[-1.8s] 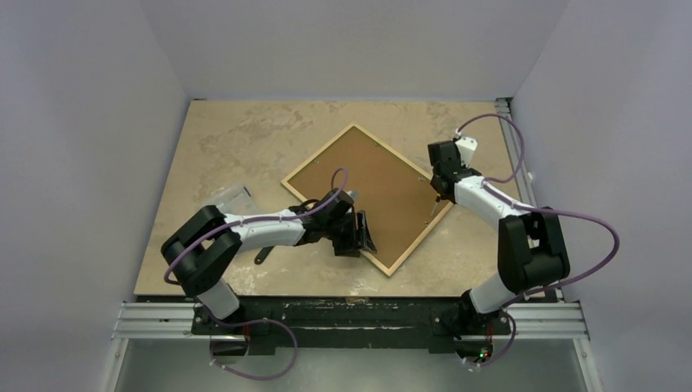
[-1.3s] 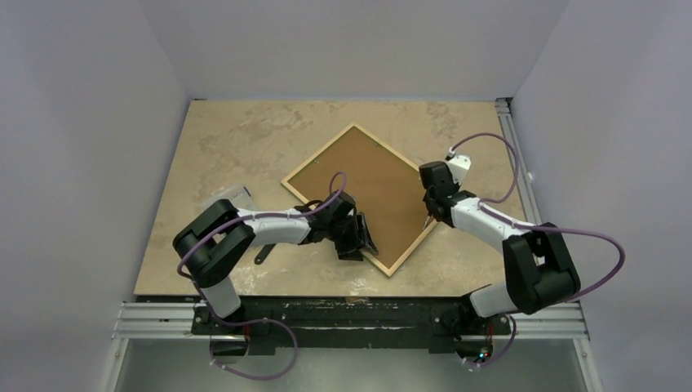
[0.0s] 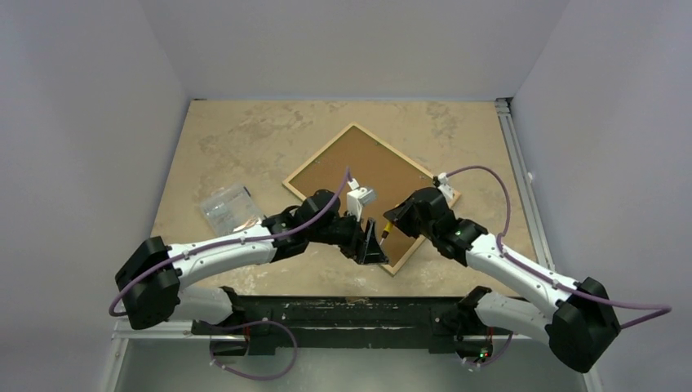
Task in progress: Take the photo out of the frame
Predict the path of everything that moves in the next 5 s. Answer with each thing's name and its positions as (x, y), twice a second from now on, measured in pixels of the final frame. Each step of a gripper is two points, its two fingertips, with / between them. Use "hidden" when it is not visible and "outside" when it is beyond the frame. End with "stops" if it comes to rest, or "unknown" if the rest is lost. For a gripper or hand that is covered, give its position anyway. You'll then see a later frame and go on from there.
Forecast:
yellow-handled screwdriver: (387, 230) (378, 241) (369, 252) (365, 260) (360, 266) (356, 271) (366, 255) (381, 242) (397, 237) (390, 243) (382, 248)
robot's left gripper: (376, 250)/(387, 259) (364, 245)/(374, 251) (366, 257)/(366, 257) (355, 275)/(355, 275) (350, 278)/(350, 279) (350, 279)/(350, 279) (345, 257)/(349, 265) (326, 226)/(340, 220) (332, 231)/(342, 222) (333, 221)/(335, 219) (332, 208)/(335, 207)
robot's right gripper: (387, 216)/(388, 217) (371, 229)/(373, 231) (368, 229)/(379, 235) (368, 234)/(384, 228) (362, 269)/(366, 263) (359, 272)/(361, 269) (363, 264)/(364, 263) (388, 233)/(391, 233) (396, 236)/(399, 236) (395, 248)/(398, 248) (387, 252)/(390, 252)

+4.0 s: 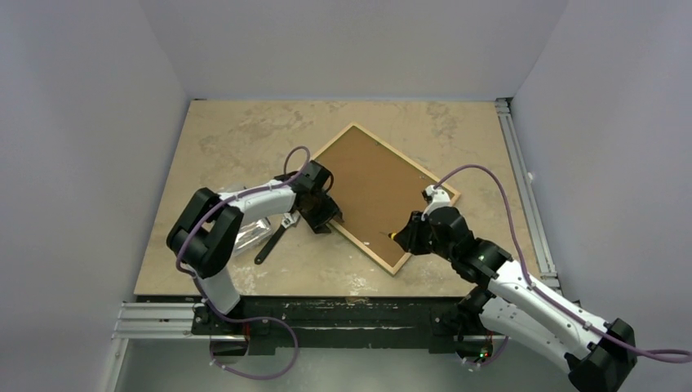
wooden picture frame: (371, 195) (377, 195) (382, 196) stops
yellow-handled screwdriver: (398, 237) (390, 243) (381, 249) (372, 254) (364, 253) (360, 251) (358, 250) (357, 255) (361, 257) (357, 252) (357, 248)
robot's left gripper: (332, 230)/(342, 222) (333, 220)/(335, 218) (332, 207)/(335, 206) (330, 209)/(336, 206) (332, 209)/(335, 208) (332, 209)/(335, 208) (332, 210)/(335, 208) (332, 210)/(335, 208) (332, 210)/(335, 208) (332, 210)/(336, 208) (333, 211)/(342, 206)
robot's right gripper: (397, 237)/(399, 237) (395, 249)/(397, 249) (386, 252)/(389, 251) (371, 257)/(374, 256) (363, 257)/(366, 256) (359, 256)/(362, 255) (355, 257)/(358, 256) (357, 262)/(360, 261) (361, 266)/(363, 265) (354, 260)/(357, 260) (358, 253)/(361, 252)

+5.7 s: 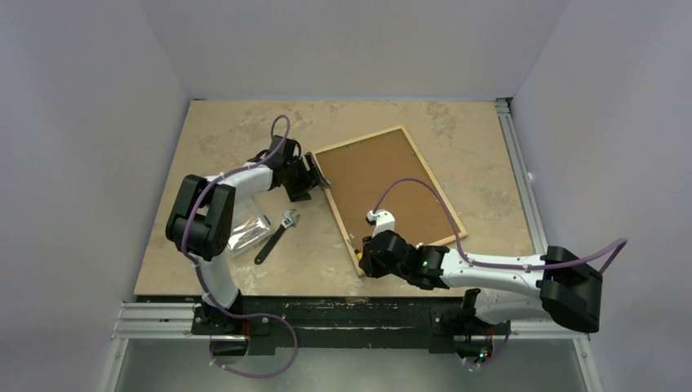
yellow-handled screwdriver: (359, 254) (360, 254) (359, 254) (357, 249) (345, 223) (342, 214) (340, 208) (339, 205) (339, 206) (341, 200) (362, 190)
robot's left gripper: (313, 197)/(328, 188) (309, 174)/(320, 167) (310, 172)/(317, 168) (309, 174)/(319, 168) (309, 173)/(322, 167) (315, 170)/(320, 168) (318, 169)/(321, 168) stops
robot's right gripper: (362, 264)/(364, 263) (365, 263)/(368, 262) (362, 264)/(365, 263) (359, 259)/(362, 258) (340, 221)/(343, 221) (340, 209)/(343, 209) (336, 208)/(339, 208) (336, 208)/(339, 207) (338, 210)/(340, 210) (334, 203)/(337, 202) (361, 181)/(364, 181)

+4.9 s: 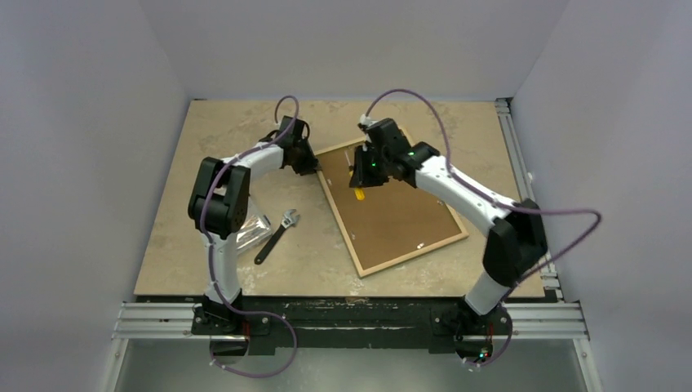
wooden picture frame: (387, 198) (414, 225) (405, 226) (405, 226) (405, 226) (401, 221) (395, 212) (395, 197) (400, 192) (406, 196) (406, 196)
yellow-handled screwdriver: (356, 184) (411, 236) (420, 234) (427, 239) (428, 236) (427, 236) (427, 236) (423, 236) (411, 237) (388, 248) (360, 251)
robot's left gripper: (319, 172)/(321, 170) (339, 216)/(342, 214) (328, 226)/(344, 222) (336, 167)/(357, 168) (325, 186)/(342, 191) (328, 191)/(335, 193) (319, 189)/(321, 189) (318, 212)/(321, 211) (357, 245)/(359, 244) (335, 214)/(349, 206) (316, 232)/(333, 225)
robot's right gripper: (354, 185)/(357, 185) (409, 235)/(412, 235) (415, 233)/(418, 233) (424, 237)/(427, 237) (426, 235)/(428, 235) (423, 235)/(426, 236) (424, 234)/(427, 235) (419, 234)/(423, 234) (409, 236)/(412, 236) (377, 253)/(380, 253) (340, 256)/(342, 255)

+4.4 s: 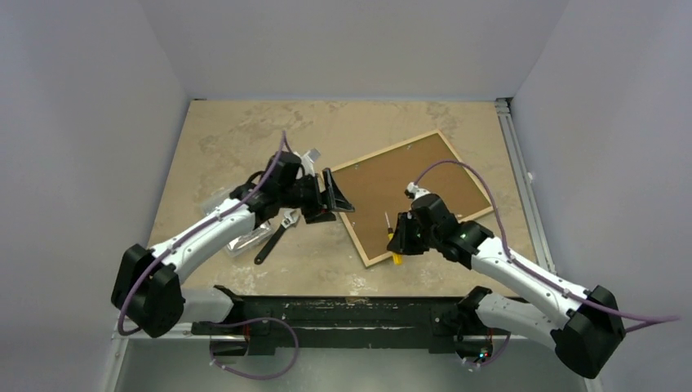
yellow-handled screwdriver: (394, 247) (366, 250) (338, 254) (329, 250) (329, 237) (330, 223) (332, 220) (332, 219) (332, 218) (333, 218) hidden
robot's left gripper: (338, 218)/(354, 211) (321, 234)/(338, 224) (316, 228)/(330, 225) (326, 221)/(326, 221) (325, 219)/(325, 219) (328, 211)/(328, 211) (328, 209)/(328, 209) (328, 209)/(328, 209) (329, 209)/(329, 209) (329, 210)/(329, 209) (311, 204)/(322, 189)
robot's right gripper: (389, 248)/(392, 247) (344, 257)/(346, 256) (328, 255)/(330, 255) (324, 248)/(337, 244) (349, 237)/(366, 222) (331, 250)/(343, 235) (329, 233)/(340, 225) (324, 227)/(336, 220) (326, 221)/(333, 217) (328, 217)/(331, 216) (351, 204)/(355, 203)

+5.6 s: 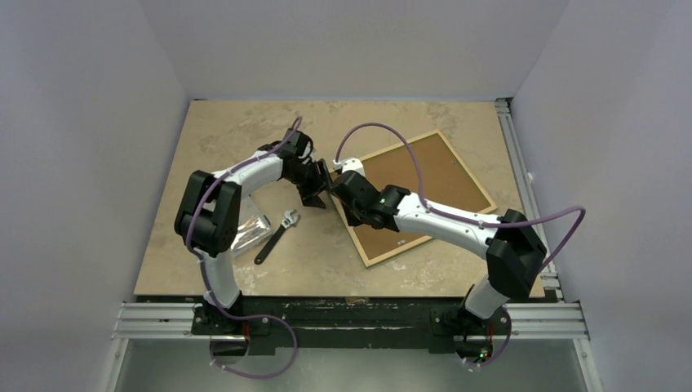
robot's left gripper: (328, 207)/(340, 199) (331, 214)/(337, 210) (330, 213)/(337, 210) (330, 213)/(337, 210) (330, 213)/(337, 210) (329, 214)/(337, 210) (321, 208)/(338, 201) (323, 212)/(343, 203) (327, 209)/(341, 201) (336, 212)/(346, 205) (344, 216)/(346, 214)
robot's right gripper: (351, 214)/(354, 213) (348, 213)/(351, 212) (350, 211)/(353, 210) (351, 212)/(354, 211) (355, 219)/(358, 218) (362, 221)/(365, 220) (377, 221)/(379, 220) (384, 218)/(387, 217) (398, 220)/(401, 220) (406, 224)/(409, 224) (410, 227)/(413, 227)

